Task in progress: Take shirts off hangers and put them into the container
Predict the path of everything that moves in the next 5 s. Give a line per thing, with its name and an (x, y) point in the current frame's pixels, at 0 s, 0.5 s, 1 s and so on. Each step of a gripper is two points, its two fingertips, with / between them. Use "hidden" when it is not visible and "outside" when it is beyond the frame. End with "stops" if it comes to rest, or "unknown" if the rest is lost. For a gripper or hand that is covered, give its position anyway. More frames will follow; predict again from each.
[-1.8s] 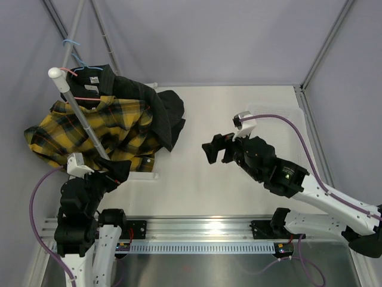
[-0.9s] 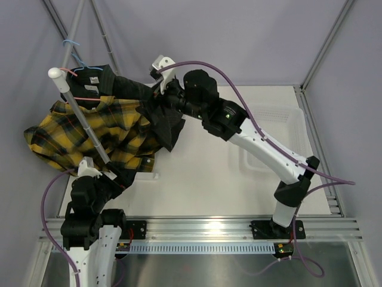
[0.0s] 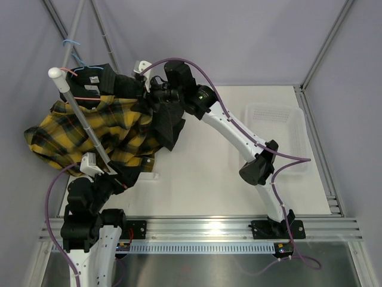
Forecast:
yellow plaid shirt: (94, 135) (89, 129) (84, 124) (79, 127) (87, 130) (108, 133) (141, 137) (167, 146) (178, 154) (181, 155) (179, 152)
pink wire hanger: (87, 102) (77, 95) (67, 88) (65, 91) (81, 97) (111, 106) (148, 109) (180, 122) (193, 135) (195, 134) (192, 127)
robot's left gripper: (127, 173)/(141, 166) (130, 173)/(143, 166) (132, 172)/(143, 165) (136, 168)/(146, 163) (135, 162)/(147, 159) (135, 148)/(148, 150) (160, 121)/(173, 128) (172, 94)/(190, 100) (183, 98)/(199, 101) (198, 104)/(199, 104) (200, 89)/(200, 89)
robot's right gripper: (131, 110)/(134, 100) (131, 108)/(131, 108) (119, 99)/(119, 99) (113, 103)/(113, 103) (125, 112)/(125, 112) (152, 123)/(152, 123) (182, 123)/(182, 123) (223, 146)/(223, 146) (235, 159)/(235, 159) (236, 157)/(236, 157) (239, 157)/(246, 151)

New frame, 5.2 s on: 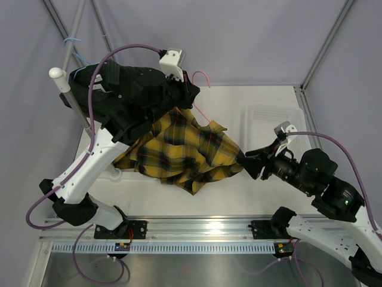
yellow plaid shirt: (179, 149) (178, 149) (184, 146) (200, 138) (174, 132) (172, 137) (170, 143) (172, 151) (177, 162) stops
pink wire hanger: (191, 122) (190, 121) (193, 113) (203, 94) (191, 92) (187, 98) (182, 106) (192, 110) (212, 116) (215, 118) (211, 118)
robot's left gripper: (198, 88)/(198, 88) (196, 86)/(196, 86) (190, 81)/(191, 81) (202, 55)/(202, 55) (187, 53)/(187, 53) (176, 68)/(177, 68) (184, 73)/(184, 73) (174, 75)/(196, 79) (151, 125)/(173, 127) (159, 143)/(182, 142) (170, 159)/(191, 162)
robot's right gripper: (237, 158)/(245, 153) (233, 162)/(240, 157) (239, 161)/(239, 161) (261, 176)/(261, 176) (222, 171)/(222, 171) (249, 152)/(259, 148) (219, 144)/(232, 132) (225, 138)/(225, 138) (244, 147)/(244, 147) (276, 141)/(276, 141) (300, 141)/(300, 141)

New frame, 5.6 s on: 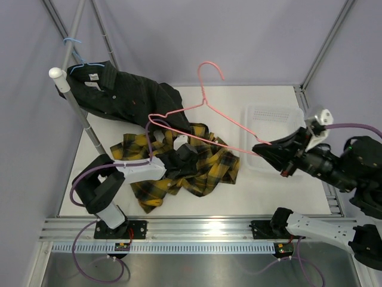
yellow plaid shirt: (175, 163) (200, 180) (214, 192) (210, 193) (209, 193) (210, 193) (211, 193) (211, 193) (207, 187) (212, 170) (250, 138)
pink wire hanger: (206, 118) (157, 113) (118, 110) (95, 109) (75, 101) (74, 93) (80, 80) (90, 85) (91, 92) (88, 94) (91, 97)
white plastic basket: (276, 139) (283, 140) (288, 141) stops
robot's left gripper: (182, 170)/(194, 169) (218, 194)/(218, 194) (221, 207)/(221, 207) (219, 206)/(219, 206) (219, 206)/(219, 206) (220, 206)/(220, 206) (221, 206)/(221, 206) (221, 206)/(221, 206) (219, 205)/(219, 205) (221, 164)/(221, 165) (258, 117)/(258, 117)
robot's right gripper: (253, 145)/(253, 145) (197, 127)/(197, 127) (143, 112)/(143, 112) (129, 111)/(129, 111) (116, 106)/(116, 106) (120, 103)/(120, 103) (127, 85)/(127, 85) (136, 98)/(136, 98) (149, 101)/(165, 84) (291, 115)/(313, 111) (300, 153)/(319, 150)

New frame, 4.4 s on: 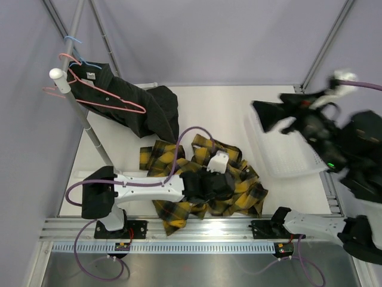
yellow plaid shirt: (202, 181) (243, 141) (268, 129) (284, 122) (284, 124) (281, 124) (277, 127) (272, 132) (274, 140) (276, 147) (273, 144)
white plastic basket: (288, 141) (288, 141) (288, 141) (288, 141) (288, 141) (288, 141) (288, 141) (289, 141) (287, 141) (284, 138) (281, 136)
robot's left gripper: (214, 182)/(214, 182) (246, 123)/(247, 124) (282, 101)/(282, 101) (299, 81)/(300, 81) (303, 89)/(303, 89) (282, 87)/(281, 87) (280, 106)/(280, 106) (259, 114)/(259, 113) (266, 127)/(266, 127) (269, 140)/(273, 141) (253, 129)/(267, 136)
robot's right gripper: (251, 101)/(277, 94) (295, 147)/(316, 144) (298, 156)/(319, 156) (290, 161)/(312, 161) (276, 154)/(299, 157) (284, 137)/(288, 139) (309, 124)/(311, 125) (279, 136)/(291, 141) (283, 127)/(305, 139) (304, 129)/(326, 141) (292, 134)/(315, 143)

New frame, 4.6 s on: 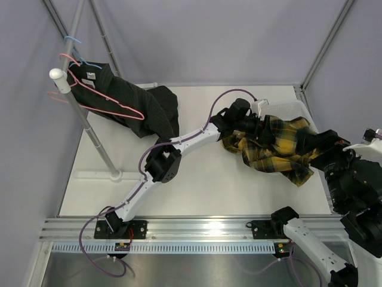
yellow plaid shirt: (276, 146) (272, 144) (273, 143) (274, 143) (274, 143) (277, 141) (280, 136) (284, 131) (286, 139) (286, 149) (258, 158)
white plastic basket: (282, 136) (280, 136) (280, 136) (280, 136) (280, 136) (282, 136) (286, 135) (290, 134) (291, 133) (290, 133) (267, 131)
robot's left gripper: (265, 138)/(275, 141) (240, 124)/(257, 130) (215, 147)/(226, 137) (237, 153)/(238, 137) (242, 148)/(241, 132) (244, 134)/(242, 118) (247, 126)/(247, 124) (259, 114)/(259, 114) (284, 114)/(284, 114) (271, 145)/(273, 145) (247, 159)/(248, 160)
robot's right gripper: (300, 131)/(322, 141) (290, 136)/(313, 144) (285, 139)/(308, 146) (291, 143)/(313, 149) (295, 146)/(318, 152) (300, 148)/(323, 153) (308, 153)/(331, 158) (310, 154)/(333, 159) (315, 155)/(337, 159) (319, 152)/(340, 155) (311, 150)/(331, 153)

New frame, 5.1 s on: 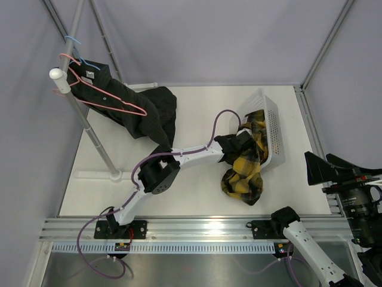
yellow plaid shirt: (247, 160) (261, 165) (272, 169) (270, 170) (263, 169) (247, 164) (240, 161) (239, 161) (238, 158) (237, 151) (235, 149)
white plastic basket: (258, 130) (268, 143) (275, 154) (273, 154) (264, 153) (243, 148) (235, 146) stops
robot's left gripper: (237, 164)/(239, 165) (245, 169)/(247, 170) (254, 169)/(257, 170) (265, 175)/(272, 179) (243, 177)/(244, 177) (224, 169)/(229, 170) (214, 148)/(236, 152) (191, 135)/(215, 138) (180, 155)/(202, 157) (175, 161)/(197, 161) (174, 161)/(194, 160)
robot's right gripper: (308, 150)/(328, 152) (306, 148)/(326, 153) (304, 146)/(325, 154) (313, 150)/(333, 157) (312, 151)/(332, 158) (294, 151)/(314, 157) (265, 154)/(285, 161) (249, 160)/(268, 169) (255, 159)/(255, 159) (249, 121)/(249, 121) (232, 124)/(232, 124)

